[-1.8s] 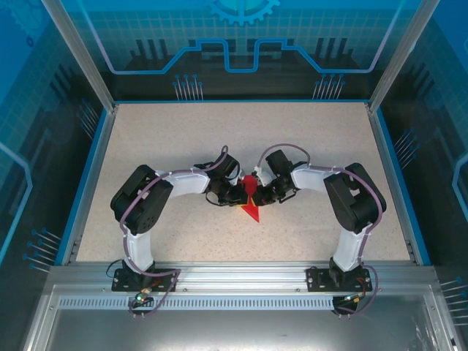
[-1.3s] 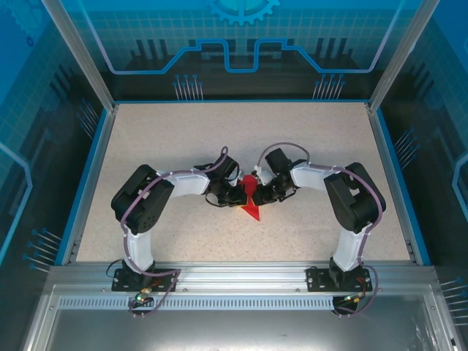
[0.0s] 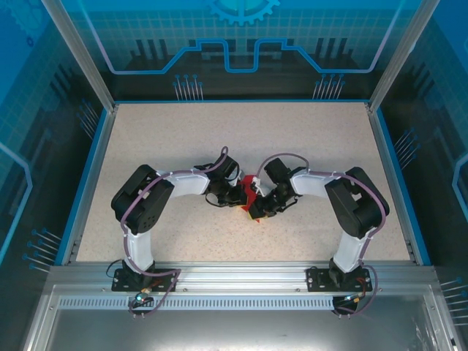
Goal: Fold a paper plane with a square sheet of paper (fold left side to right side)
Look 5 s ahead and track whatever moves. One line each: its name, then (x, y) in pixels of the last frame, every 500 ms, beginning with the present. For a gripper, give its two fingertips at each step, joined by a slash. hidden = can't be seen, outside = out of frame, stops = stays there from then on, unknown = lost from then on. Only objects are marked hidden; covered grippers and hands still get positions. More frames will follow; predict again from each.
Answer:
robot's left gripper: (245, 205)/(245, 205) (245, 205)/(245, 205) (245, 206)/(245, 205) (245, 205)/(246, 205) (244, 204)/(246, 203) (251, 211)/(251, 211) (252, 212)/(252, 212) (249, 213)/(249, 213) (244, 208)/(244, 208) (236, 203)/(236, 202) (225, 195)/(226, 195)

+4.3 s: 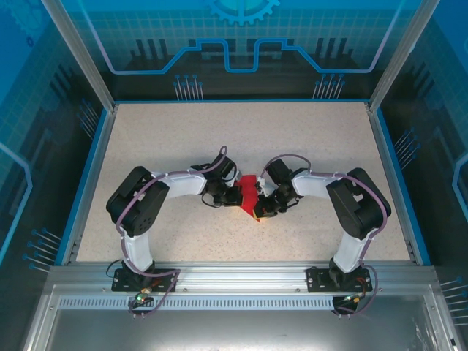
robot's left gripper: (239, 204)/(239, 204) (225, 197)/(225, 197) (243, 202)/(244, 202) (246, 204)/(246, 204) (246, 204)/(246, 204) (236, 188)/(245, 187) (228, 198)/(239, 195) (236, 199)/(244, 195) (238, 197)/(243, 195) stops
robot's right gripper: (257, 218)/(257, 218) (256, 217)/(256, 217) (256, 217)/(256, 217) (257, 217)/(257, 217) (261, 222)/(261, 222) (259, 207)/(268, 205) (252, 198)/(259, 197) (257, 197)/(267, 194) (249, 215)/(258, 207) (247, 214)/(254, 207) (250, 210)/(253, 207)

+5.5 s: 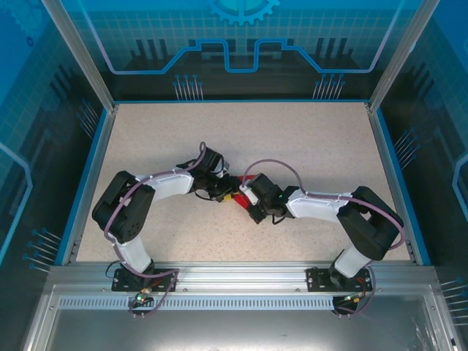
robot's left gripper: (234, 196)/(242, 192) (225, 186)/(232, 181) (234, 204)/(238, 202) (240, 203)/(245, 200) stops
robot's right gripper: (252, 210)/(252, 209) (254, 216)/(254, 216) (255, 215)/(255, 215) (255, 215)/(255, 215) (256, 216)/(256, 216) (255, 217)/(256, 216) (257, 214)/(264, 210) (249, 206)/(255, 203) (252, 203)/(252, 203) (257, 202)/(257, 202) (257, 203)/(257, 203)

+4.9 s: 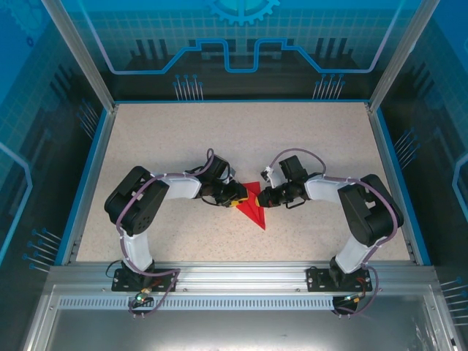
robot's right gripper: (257, 203)/(257, 203) (257, 203)/(257, 203) (257, 203)/(257, 203) (256, 203)/(259, 203) (256, 217)/(263, 214) (259, 221)/(265, 218) (261, 220)/(262, 220) (259, 220)/(260, 220) (258, 219)/(261, 218) (258, 203)/(263, 203) (256, 200)/(260, 200)

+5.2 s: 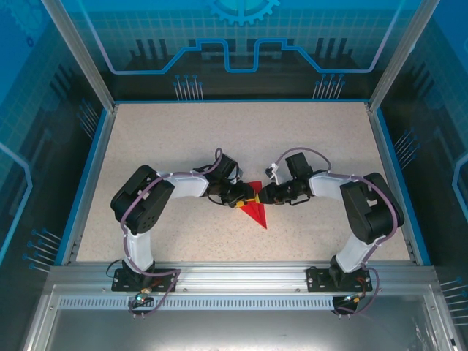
robot's left gripper: (246, 203)/(253, 200) (246, 203)/(254, 200) (246, 203)/(254, 200) (246, 203)/(254, 200) (246, 203)/(254, 200) (246, 203)/(254, 200) (246, 203)/(254, 200) (246, 199)/(253, 196) (254, 195)/(259, 193) (251, 200)/(257, 197) (252, 200)/(257, 198)

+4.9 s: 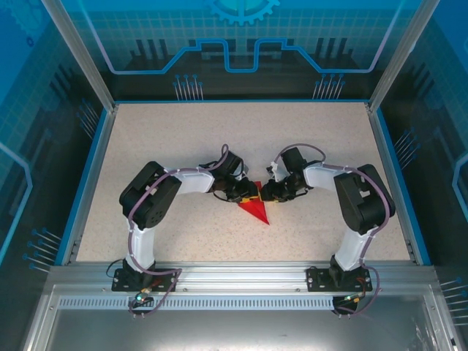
robot's left gripper: (251, 200)/(257, 198) (251, 200)/(257, 198) (251, 200)/(257, 197) (251, 200)/(257, 197) (251, 200)/(257, 197) (252, 201)/(257, 199) (252, 201)/(257, 199) (252, 201)/(257, 199) (251, 201)/(257, 198) (253, 200)/(256, 199) (259, 209)/(261, 209)
robot's right gripper: (261, 199)/(266, 200) (256, 207)/(260, 208) (256, 218)/(260, 218) (258, 220)/(262, 220) (259, 223)/(263, 223) (261, 228)/(265, 228) (267, 236)/(270, 236) (261, 217)/(261, 217) stops

